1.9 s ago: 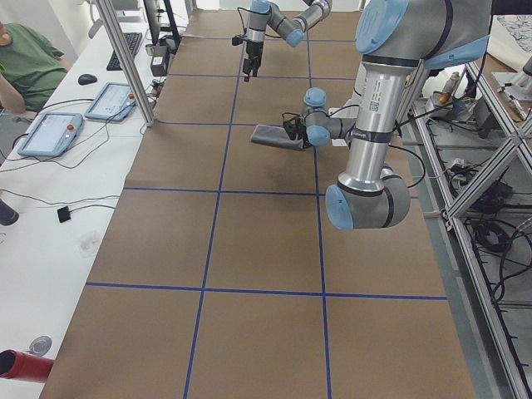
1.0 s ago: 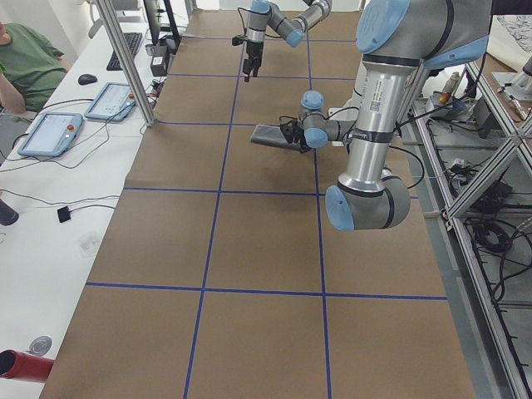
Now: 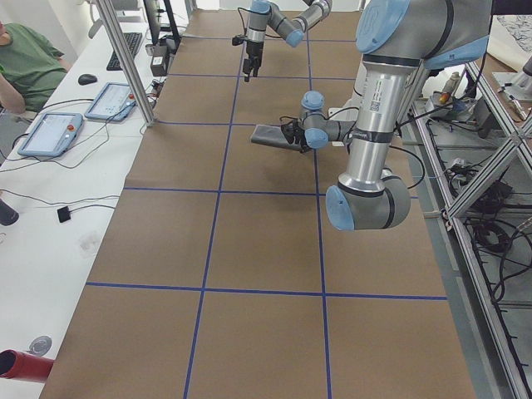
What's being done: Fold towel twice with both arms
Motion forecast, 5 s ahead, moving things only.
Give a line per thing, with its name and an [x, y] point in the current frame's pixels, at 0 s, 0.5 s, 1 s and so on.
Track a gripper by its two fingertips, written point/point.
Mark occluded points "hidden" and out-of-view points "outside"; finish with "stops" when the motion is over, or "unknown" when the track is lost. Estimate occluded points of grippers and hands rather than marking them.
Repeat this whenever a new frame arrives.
gray towel with pink underside: [277, 137] [277, 137] [276, 136] [276, 135] [273, 134] [267, 133] [265, 135] [263, 136] [261, 137] stops
robot's left gripper: [302, 152]/[297, 144] [302, 150]/[298, 143] [299, 144]/[299, 144] [296, 133]/[296, 133] [286, 121]/[286, 121] [268, 119]/[267, 118] [262, 126]/[261, 126] [258, 130]/[258, 130] [254, 130]/[254, 130] [251, 131]/[251, 131] [250, 134]/[249, 132]

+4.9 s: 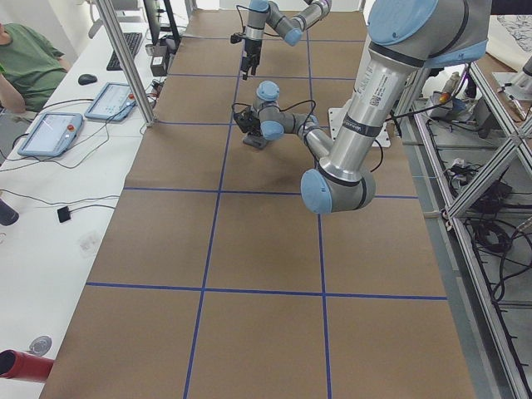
robot's left gripper: [250, 133]/[250, 133] [253, 137]/[245, 125] [253, 137]/[243, 122] [250, 139]/[240, 123] [245, 144]/[235, 129] [238, 141]/[228, 126] [224, 140]/[214, 124] [205, 161]/[200, 144] [189, 189]/[193, 172] [190, 219]/[196, 196] [208, 260]/[216, 233]
robot's right gripper: [245, 80]/[253, 76] [245, 80]/[253, 76] [245, 80]/[253, 76] [245, 80]/[253, 76] [245, 80]/[253, 76] [245, 80]/[253, 76] [243, 77]/[250, 73] [235, 66]/[239, 58] [233, 39]/[232, 29] [239, 15]/[239, 8] [246, 13]/[247, 5]

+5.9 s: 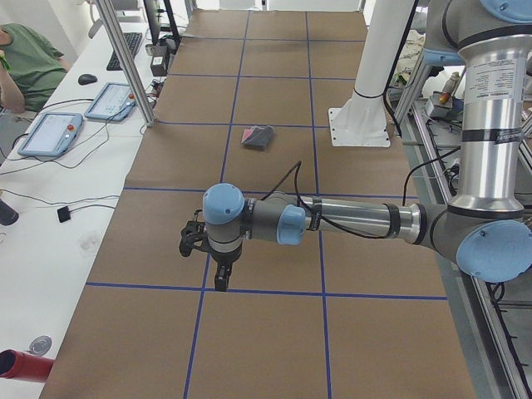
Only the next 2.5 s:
robot's right gripper: [265, 6]/outside [271, 6]/outside stops

